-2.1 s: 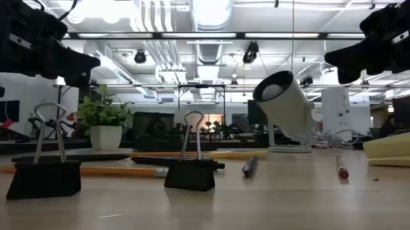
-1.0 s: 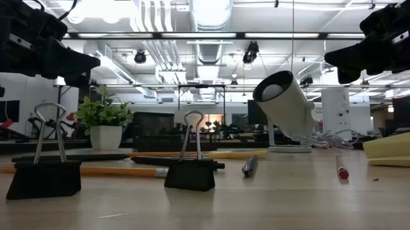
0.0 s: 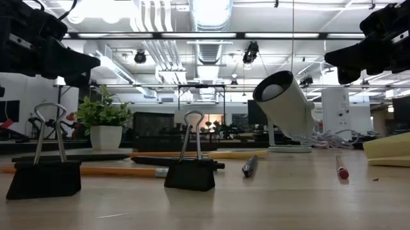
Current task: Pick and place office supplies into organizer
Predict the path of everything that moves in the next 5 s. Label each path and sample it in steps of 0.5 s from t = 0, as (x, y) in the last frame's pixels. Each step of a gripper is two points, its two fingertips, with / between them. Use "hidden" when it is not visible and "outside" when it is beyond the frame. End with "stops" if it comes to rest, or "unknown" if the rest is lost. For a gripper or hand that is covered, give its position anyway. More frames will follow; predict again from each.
robot's left gripper: (96, 71)/(96, 71) (96, 71)/(96, 71) (96, 71)/(96, 71) (98, 62)/(98, 62) outside outside (109, 8)/(108, 2) outside outside outside outside
robot's right gripper: (325, 58)/(324, 58) (325, 58)/(324, 58) (325, 57)/(324, 57) (326, 26)/(325, 27) (326, 12)/(326, 13) (329, 7)/(329, 8) (329, 4)/(326, 13) outside outside outside outside

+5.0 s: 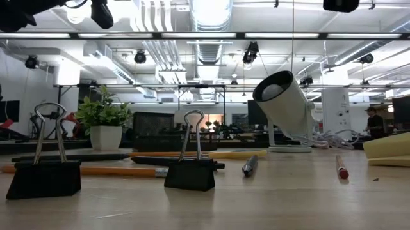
robot's right gripper: outside outside/(329, 4) (357, 56)/(361, 67) (392, 96)/(391, 105) (404, 135)/(400, 136) (391, 146)/(386, 143) outside/(400, 152) outside/(405, 151) outside/(407, 154) outside outside

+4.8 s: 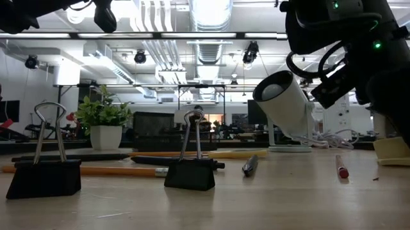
yellow sticky note pad: (403, 150) (389, 145) (363, 143) (353, 147) (353, 148) (353, 148) (353, 149) (348, 147) (353, 144) (343, 122) (302, 93)
pencil with red eraser: (341, 167) (341, 167) (341, 167) (340, 167) (340, 167) (340, 167) (340, 167) (336, 167) (338, 169) (338, 173) (337, 174)
robot's right gripper: outside (392, 137)/(392, 137) (365, 112)/(365, 112) (319, 83)/(319, 83) (329, 69)/(320, 77) (373, 117)/(344, 120) (383, 161)/(356, 155) (381, 176)/(362, 170) (379, 173)/(379, 173) (369, 142)/(369, 142) (319, 99)/(319, 99)

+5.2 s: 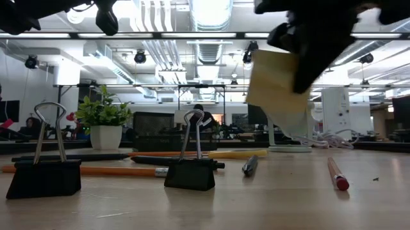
yellow sticky note pad: (279, 82) (234, 70) (213, 73) (207, 76) (202, 78) (198, 81) (196, 86) (193, 91) (188, 91) (188, 106) (190, 113)
robot's right gripper: (295, 95)/(295, 95) (245, 81)/(245, 81) (221, 83)/(221, 83) (211, 85)/(211, 85) (209, 87)/(209, 87) (201, 93)/(201, 93) (198, 105)/(198, 105) (197, 98)/(197, 98) (195, 104)/(195, 103) (197, 113)/(197, 113) (197, 123)/(197, 123)

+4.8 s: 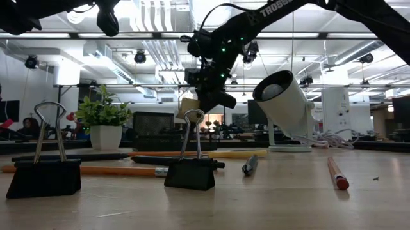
yellow sticky note pad: (190, 111) (190, 116) (190, 117) (189, 118) (189, 123) (193, 131) (196, 134) (197, 135) (198, 135) (199, 137) (201, 141)
robot's right gripper: (197, 117)/(197, 117) (197, 124)/(197, 124) (195, 124)/(195, 124) (194, 127)/(194, 127) (196, 131)/(196, 130) (197, 138)/(196, 138) (200, 140)/(200, 140) (199, 139)/(199, 138) (200, 140)/(198, 137) (203, 140)/(199, 136) (203, 128)/(200, 123)

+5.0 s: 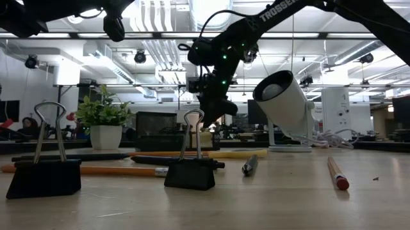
robot's left gripper: outside outside outside outside outside outside outside outside (156, 9)/outside outside outside
robot's right gripper: (203, 128)/(200, 123) (196, 98)/(196, 96) (204, 38)/(206, 42) (229, 1)/(229, 7) outside/(241, 6) (242, 4)/(241, 11) (243, 3)/(242, 10) (243, 2)/(242, 10) outside/(243, 9) outside/(244, 0) outside/(255, 6)

